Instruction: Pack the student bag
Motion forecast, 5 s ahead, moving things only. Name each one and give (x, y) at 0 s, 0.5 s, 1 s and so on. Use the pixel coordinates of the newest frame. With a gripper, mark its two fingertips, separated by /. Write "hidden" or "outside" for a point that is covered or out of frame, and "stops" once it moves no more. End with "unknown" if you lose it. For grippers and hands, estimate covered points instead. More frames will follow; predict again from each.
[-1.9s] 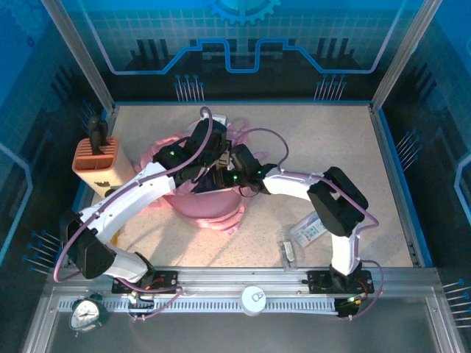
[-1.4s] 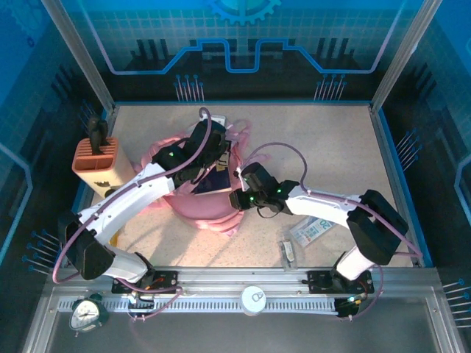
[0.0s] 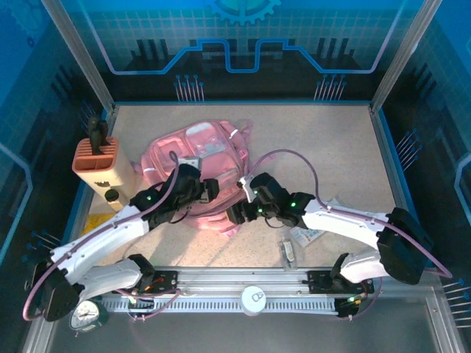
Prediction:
pink backpack: (197, 172) (204, 164) (211, 156) (214, 155) (215, 156) (216, 156) (225, 155) (233, 153) (238, 152) stops
robot's left gripper: (200, 185)/(214, 184) (186, 212)/(200, 208) (230, 198)/(242, 195) (225, 189)/(239, 183) (181, 203)/(194, 192) (185, 198)/(191, 190) (200, 189)/(200, 189) (221, 191)/(221, 191) (226, 194)/(226, 194) stops
robot's right gripper: (229, 211)/(245, 202) (222, 223)/(238, 215) (238, 199)/(255, 193) (242, 194)/(257, 187) (242, 204)/(263, 196) (239, 209)/(259, 200) (244, 204)/(266, 193) (237, 213)/(259, 204) (236, 201)/(248, 200) (243, 201)/(252, 200) (242, 201)/(249, 200)

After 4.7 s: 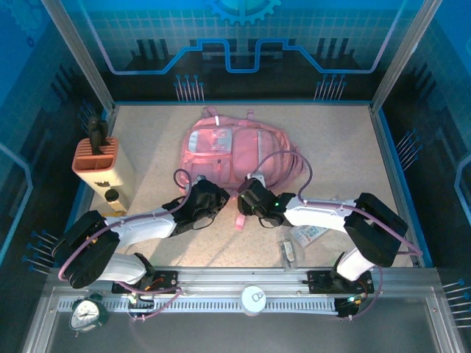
robot's left gripper: (227, 195)/(227, 195) (227, 195)/(227, 194) (227, 193)/(227, 193) (216, 190)/(216, 190) (204, 179)/(204, 179) (199, 182)/(208, 173) (223, 206)/(231, 196) (235, 202)/(238, 198) (224, 194)/(224, 194) (208, 184)/(209, 184) (201, 181)/(209, 174)
robot's right gripper: (242, 201)/(250, 200) (242, 201)/(249, 200) (247, 198)/(248, 198) (265, 199)/(265, 199) (263, 206)/(263, 206) (249, 212)/(250, 212) (249, 213)/(249, 213) (249, 214)/(250, 214) (262, 207)/(262, 207) (255, 212)/(255, 212) (239, 215)/(239, 215)

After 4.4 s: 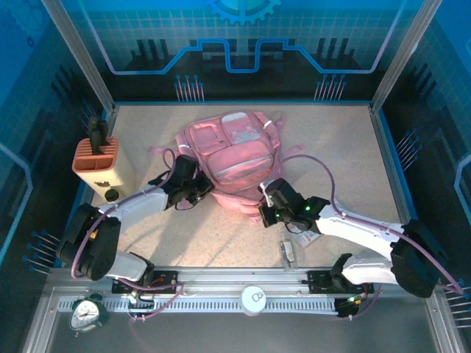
pink backpack: (233, 160) (237, 160) (241, 159) (245, 159) (242, 160) (240, 160) (237, 161) (238, 162) (238, 162) (238, 162) (233, 161)
robot's left gripper: (211, 187)/(211, 187) (202, 179)/(208, 174) (208, 209)/(220, 196) (223, 209)/(231, 200) (222, 203)/(224, 201) (201, 196)/(202, 195) (189, 183)/(191, 181) (189, 199)/(199, 189) (218, 211)/(228, 202) (223, 205)/(226, 202) (209, 196)/(209, 196)
robot's right gripper: (262, 210)/(263, 210) (239, 215)/(240, 215) (238, 215)/(239, 215) (238, 215)/(238, 215) (243, 214)/(243, 214) (263, 205)/(264, 205) (248, 214)/(248, 214) (244, 217)/(244, 216) (243, 217)/(244, 217) (244, 216)/(244, 216) (248, 209)/(248, 208)

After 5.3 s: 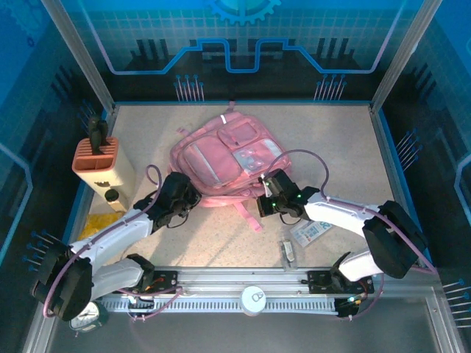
pink backpack: (229, 160) (229, 160) (228, 161) (228, 161) (227, 160) (227, 159) (233, 158) (238, 158) stops
robot's left gripper: (196, 194)/(197, 194) (194, 198)/(202, 192) (213, 197)/(229, 190) (221, 194)/(239, 188) (229, 201)/(243, 198) (230, 209)/(237, 208) (219, 200)/(228, 198) (241, 184)/(252, 183) (247, 181)/(261, 181) (242, 179)/(255, 178) (243, 180)/(253, 180)
robot's right gripper: (261, 204)/(261, 204) (259, 200)/(270, 198) (256, 175)/(272, 179) (251, 175)/(267, 182) (255, 172)/(259, 175) (258, 167)/(259, 167) (264, 162)/(264, 162) stops

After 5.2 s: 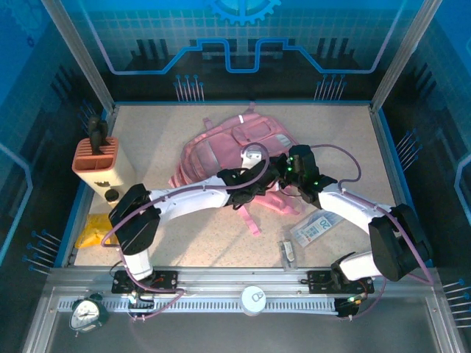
robot's left gripper: (247, 177)/(256, 178) (249, 176)/(251, 176) (238, 180)/(243, 180) (238, 181)/(246, 181) (239, 181)/(240, 181) (233, 181)/(234, 181) (224, 183)/(224, 183) (234, 187)/(234, 187) (233, 189)/(233, 189) (231, 192)/(234, 192) (228, 194)/(233, 194)
robot's right gripper: (263, 164)/(263, 164) (263, 164)/(263, 164) (262, 164)/(262, 165) (262, 165)/(262, 165) (262, 165)/(262, 165) (264, 165)/(265, 165) (274, 153)/(274, 153) (268, 141)/(274, 150) (248, 169)/(254, 177) (251, 174)/(251, 174) (250, 174)/(250, 174)

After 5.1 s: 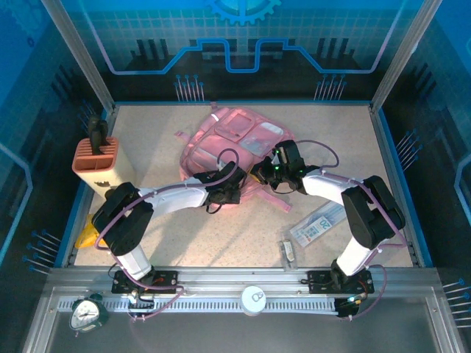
robot's left gripper: (229, 193)/(231, 194) (227, 189)/(227, 189) (231, 191)/(235, 192) (233, 187)/(243, 189) (232, 184)/(241, 184) (230, 183)/(239, 183) (230, 183)/(236, 183) (227, 181)/(233, 181) (229, 180)/(229, 180) (218, 182)/(218, 182) (219, 182)/(223, 182)
robot's right gripper: (250, 173)/(250, 174) (252, 169)/(252, 169) (255, 167)/(255, 167) (255, 165)/(255, 165) (254, 163)/(254, 163) stops

